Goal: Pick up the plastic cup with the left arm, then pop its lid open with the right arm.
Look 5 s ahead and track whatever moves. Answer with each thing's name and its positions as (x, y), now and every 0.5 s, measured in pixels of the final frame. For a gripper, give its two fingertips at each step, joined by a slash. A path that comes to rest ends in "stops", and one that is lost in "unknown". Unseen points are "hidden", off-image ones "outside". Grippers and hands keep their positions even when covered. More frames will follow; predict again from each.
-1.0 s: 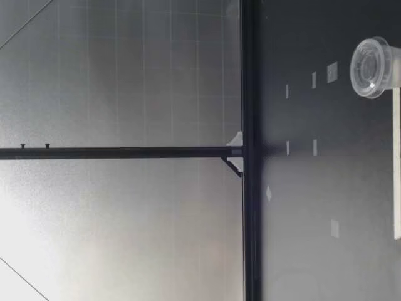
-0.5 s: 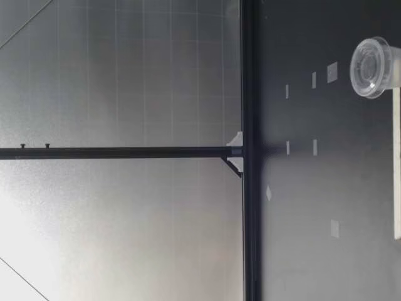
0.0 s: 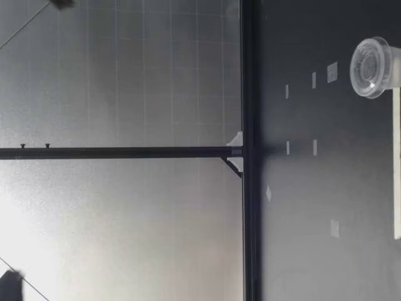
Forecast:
translucent plastic cup: (380, 68) (380, 68) (380, 68) (380, 68) (380, 68) (380, 71) (380, 74) (382, 74) (280, 88) (130, 110) (120, 113)
clear plastic lid: (371, 68) (371, 68) (371, 68) (371, 68) (371, 68) (372, 67) (374, 66) (376, 62) (273, 77) (113, 105) (85, 115)
left gripper: (19, 273)/(11, 272) (128, 209)/(122, 207) (276, 168)/(261, 168) (351, 135)/(325, 140) (388, 102)/(354, 112) (398, 83)/(364, 96) (400, 69)/(371, 85) (400, 66)/(382, 78) (303, 79)/(288, 88) (153, 97)/(149, 101) (144, 98)/(140, 103)
right gripper: (71, 4)/(63, 7) (200, 40)/(192, 43) (289, 45)/(281, 51) (325, 46)/(318, 53) (340, 43)/(332, 50) (360, 42)/(352, 49) (378, 41)/(369, 48) (369, 42)/(361, 49) (340, 48)/(332, 54) outside outside

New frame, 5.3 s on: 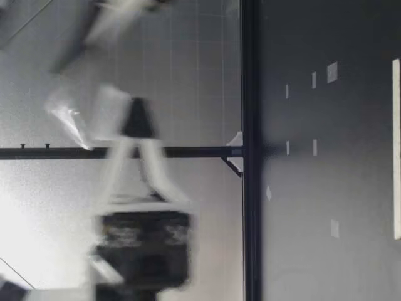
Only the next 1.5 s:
translucent plastic cup: (114, 115) (150, 114) stops
clear plastic lid: (69, 120) (303, 149) (373, 147) (373, 147)
left gripper: (138, 98)/(135, 104) (174, 99)/(166, 105) stops
right gripper: (54, 69)/(59, 70) (0, 6)/(1, 6) (4, 12)/(8, 13) (13, 14)/(18, 16)

